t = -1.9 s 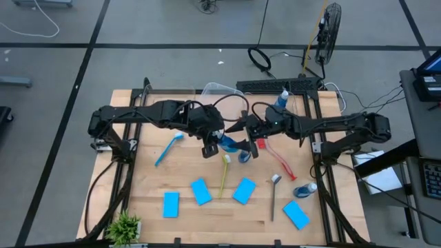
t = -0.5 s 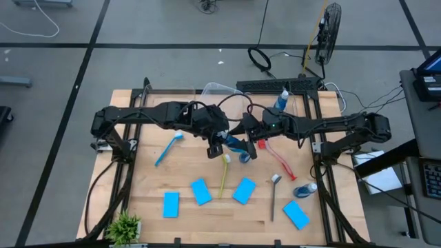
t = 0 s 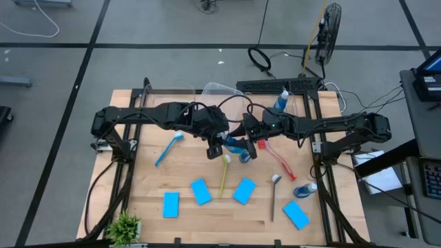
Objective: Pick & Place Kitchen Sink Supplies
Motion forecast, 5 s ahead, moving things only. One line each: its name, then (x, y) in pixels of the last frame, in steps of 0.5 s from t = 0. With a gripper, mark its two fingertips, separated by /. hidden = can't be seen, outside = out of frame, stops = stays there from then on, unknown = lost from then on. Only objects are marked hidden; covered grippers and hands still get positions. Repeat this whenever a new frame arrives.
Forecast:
blue dish soap bottle: (232, 143) (232, 144) (223, 153) (217, 162) stops
yellow dish brush: (224, 175) (224, 175) (226, 176) (228, 182) (229, 187) stops
robot's left gripper: (225, 134)/(226, 141) (225, 134)/(227, 142) (223, 122)/(227, 135) (214, 130)/(216, 137) (193, 136)/(196, 142) (186, 143)/(190, 148) (192, 153)/(195, 158) (200, 157)/(204, 168) (199, 161)/(203, 173) (201, 162)/(204, 174) (203, 164)/(205, 171)
robot's right gripper: (227, 143)/(227, 137) (227, 143)/(227, 137) (227, 137)/(227, 135) (229, 142)/(228, 140) (230, 151)/(229, 148) (231, 156)/(229, 151) stops

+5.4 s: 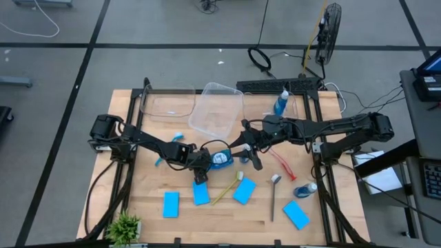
blue dish soap bottle: (217, 161) (214, 157) (213, 150) (218, 138) (223, 126) (226, 121) (229, 122) (233, 124) (234, 124) (237, 123) (238, 120)
robot's left gripper: (203, 166)/(205, 171) (200, 163)/(202, 169) (203, 158)/(205, 163) (206, 144)/(209, 148) (212, 136)/(216, 139) (218, 136)/(222, 137) (221, 137)/(224, 139) (222, 138)/(226, 140) (223, 137)/(226, 139) (224, 134)/(229, 137) (224, 132)/(229, 134)
robot's right gripper: (230, 155)/(228, 148) (230, 155)/(228, 148) (230, 157)/(228, 149) (228, 148)/(227, 140) (226, 144)/(226, 135) (223, 138)/(221, 131) (221, 134)/(220, 127) (223, 129)/(221, 123) (223, 130)/(221, 125) (225, 124)/(225, 121) (227, 120)/(227, 117)

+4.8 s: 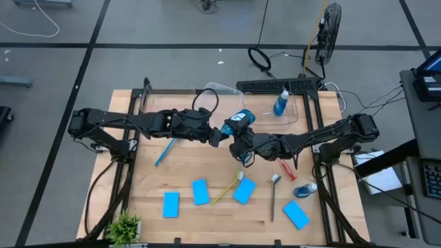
blue dish soap bottle: (237, 123) (240, 115) (247, 100) (255, 91) (261, 94) (267, 97) (268, 99) stops
robot's left gripper: (224, 134)/(228, 136) (221, 123)/(226, 126) (212, 115)/(216, 121) (203, 122)/(207, 128) (202, 123)/(205, 131) (196, 121)/(199, 130) (190, 125)/(192, 131) stops
robot's right gripper: (226, 123)/(226, 120) (230, 113)/(231, 109) (241, 93)/(244, 89) (248, 84)/(253, 81) (255, 88)/(260, 86) (262, 91)/(267, 90) (264, 93)/(269, 91) (261, 94)/(266, 93) (265, 92)/(270, 90) stops

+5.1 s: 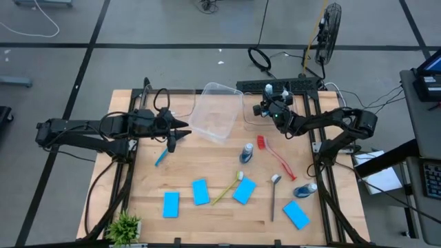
robot's right gripper: (263, 93)/(270, 91) (263, 93)/(270, 91) (263, 93)/(270, 91) (263, 93)/(271, 91) (263, 92)/(271, 90) (267, 83)/(275, 80) (270, 90)/(278, 86) (269, 115)/(276, 108) (275, 135)/(281, 126) (288, 144)/(293, 136) (298, 155)/(300, 145)

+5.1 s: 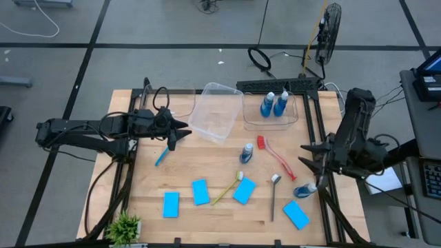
robot's right gripper: (299, 157)/(301, 147) (309, 173)/(308, 162) (309, 185)/(307, 175) (308, 187)/(305, 177) (311, 190)/(307, 180) (311, 188)/(308, 178) (309, 189)/(305, 179) (317, 194)/(312, 185) (322, 195)/(316, 185) (317, 191)/(312, 181) (328, 187)/(324, 176)

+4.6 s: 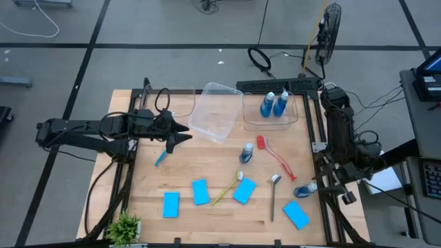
robot's left gripper: (190, 129)/(192, 136) (191, 132)/(192, 139) (191, 139)/(191, 147) (190, 145)/(190, 154) (190, 149)/(189, 159) (191, 149)/(189, 159) (191, 149)/(189, 159) (191, 147)/(190, 156) stops
robot's right gripper: (319, 191)/(314, 181) (328, 185)/(324, 173) (324, 172)/(323, 159) (316, 170)/(320, 155) (304, 141)/(312, 128) (291, 123)/(300, 110) (277, 111)/(287, 101) (281, 90)/(289, 78) (276, 107)/(279, 96) (285, 120)/(287, 110) (290, 136)/(292, 127)

